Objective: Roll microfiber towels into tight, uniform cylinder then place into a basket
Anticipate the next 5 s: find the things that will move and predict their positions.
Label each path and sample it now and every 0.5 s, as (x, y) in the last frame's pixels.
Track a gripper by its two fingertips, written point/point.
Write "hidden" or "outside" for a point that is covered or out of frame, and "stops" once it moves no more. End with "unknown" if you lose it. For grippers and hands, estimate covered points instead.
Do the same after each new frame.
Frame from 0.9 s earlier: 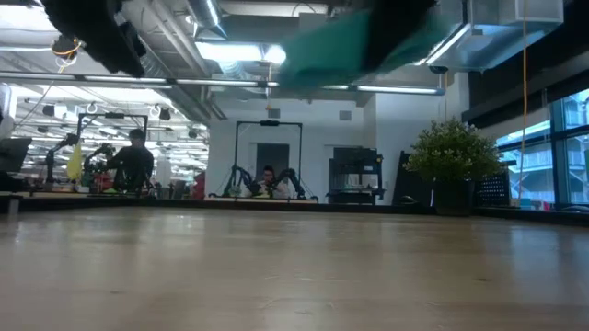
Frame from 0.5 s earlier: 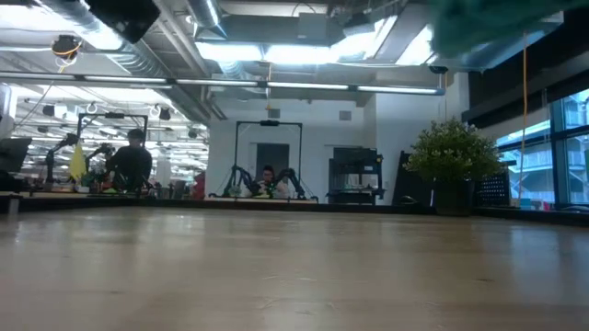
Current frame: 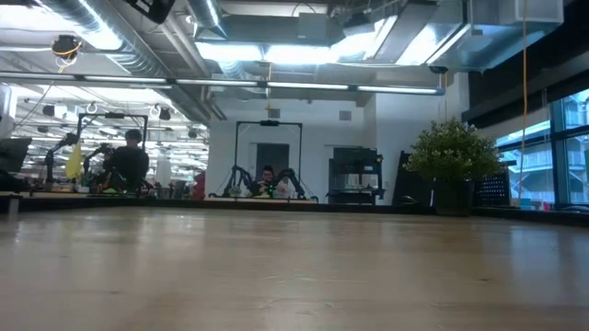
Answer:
green plastic basket: hidden hidden hidden (583, 176) (577, 198) stops
robot's left gripper: outside outside outside outside outside outside outside outside (175, 15)/(175, 14) (161, 12)/(161, 12) (135, 10)/(135, 10)
robot's right gripper: outside outside outside outside outside outside outside outside (393, 27)/(393, 27) (411, 11)/(411, 12) (443, 37)/(442, 37)

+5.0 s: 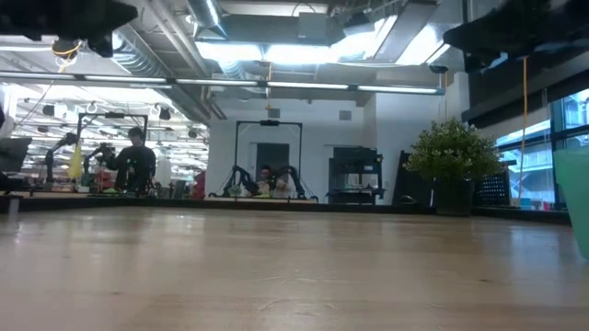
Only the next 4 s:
robot's left gripper: (135, 10)/(135, 10) (143, 46)/(142, 46) (143, 61)/(143, 61) (145, 71)/(145, 71) stops
robot's right gripper: (443, 37)/(442, 37) (457, 40)/(457, 40) (478, 23)/(478, 24) (477, 67)/(476, 67) (483, 71)/(482, 71) stops

